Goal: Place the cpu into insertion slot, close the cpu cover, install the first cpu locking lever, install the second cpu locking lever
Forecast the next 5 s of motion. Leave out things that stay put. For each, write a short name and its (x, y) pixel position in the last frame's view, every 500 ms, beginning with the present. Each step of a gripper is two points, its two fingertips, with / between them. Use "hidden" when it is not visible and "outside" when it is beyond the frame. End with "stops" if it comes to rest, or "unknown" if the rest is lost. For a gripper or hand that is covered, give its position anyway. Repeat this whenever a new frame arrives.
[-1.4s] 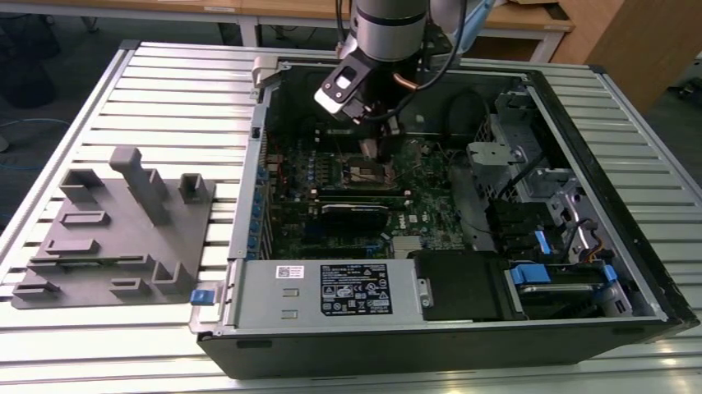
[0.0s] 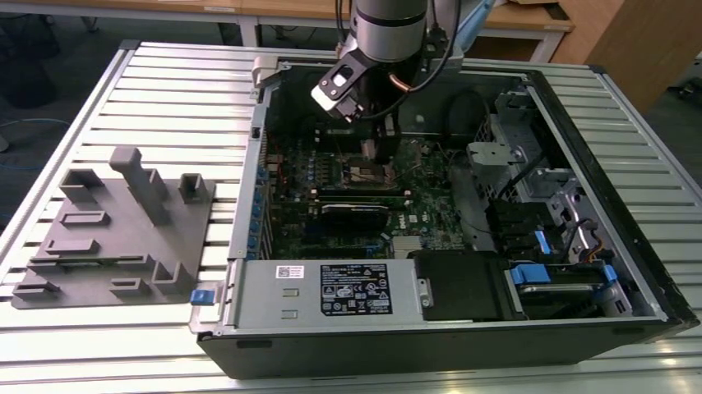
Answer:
square CPU chip: (377, 148) (375, 151) (372, 154) (370, 156) (368, 159) (367, 162) (366, 164) stops
gripper: (383, 171)/(380, 150) (382, 172)/(378, 152) (378, 175)/(375, 154) (375, 178)/(372, 157) (374, 181)/(370, 161) (372, 185)/(369, 164) stops

